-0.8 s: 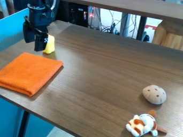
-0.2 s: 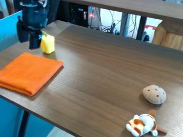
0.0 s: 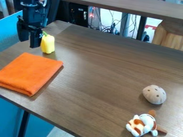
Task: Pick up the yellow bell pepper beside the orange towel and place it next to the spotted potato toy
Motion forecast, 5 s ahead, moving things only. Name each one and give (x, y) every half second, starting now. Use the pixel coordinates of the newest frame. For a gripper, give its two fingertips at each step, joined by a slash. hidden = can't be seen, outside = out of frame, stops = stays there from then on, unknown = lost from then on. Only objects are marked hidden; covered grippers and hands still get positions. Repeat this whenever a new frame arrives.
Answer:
yellow bell pepper: (47, 44) (47, 44) (47, 44) (47, 44) (46, 43) (49, 42) (65, 44) (82, 45) (112, 54) (126, 66) (129, 70)
black robot gripper: (24, 41)/(35, 47) (28, 34)/(39, 40) (29, 32)/(41, 38) (32, 32)/(43, 37) (34, 35)/(43, 37) (43, 35)/(46, 37) (59, 37)/(62, 38) (76, 39)/(78, 40) (107, 46)/(108, 47) (121, 58)/(123, 59) (123, 62)/(125, 63)

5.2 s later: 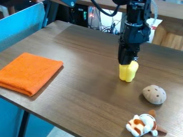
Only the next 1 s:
black robot gripper: (122, 62)/(125, 64) (108, 50)/(116, 58) (75, 45)/(85, 56)

